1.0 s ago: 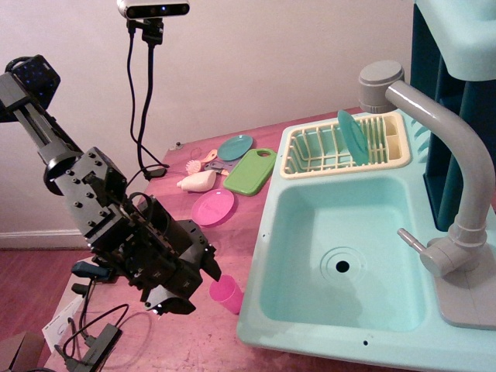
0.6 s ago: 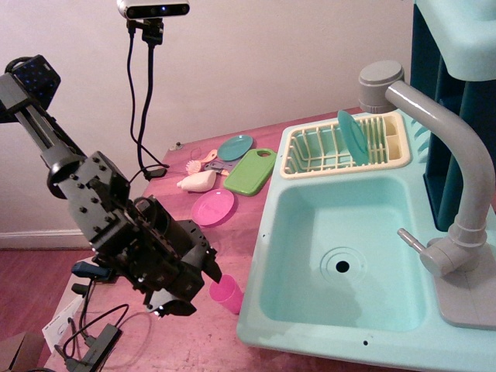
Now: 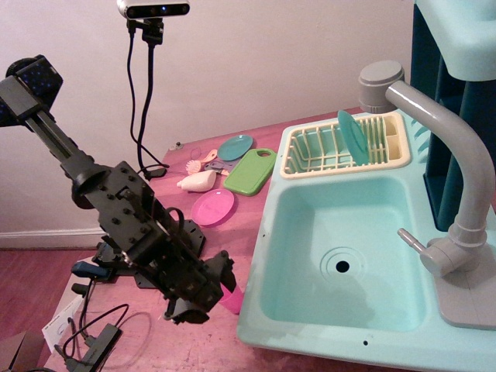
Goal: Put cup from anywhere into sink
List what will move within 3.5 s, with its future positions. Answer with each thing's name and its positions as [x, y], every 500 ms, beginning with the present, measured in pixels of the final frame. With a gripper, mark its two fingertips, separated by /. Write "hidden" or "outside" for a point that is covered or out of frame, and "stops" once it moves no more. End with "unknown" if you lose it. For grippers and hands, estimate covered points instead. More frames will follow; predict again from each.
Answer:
pink plastic cup: [228, 295] [221, 294] [211, 289] [214, 288] [219, 259] [237, 226] [312, 204] [353, 239]
black robot gripper: [233, 291]/[207, 319] [227, 302]/[203, 329] [217, 299]/[197, 323] [216, 297]/[207, 309] [220, 268]/[213, 277] [237, 236]/[231, 245] [308, 217]/[301, 227] [352, 251]/[345, 261]

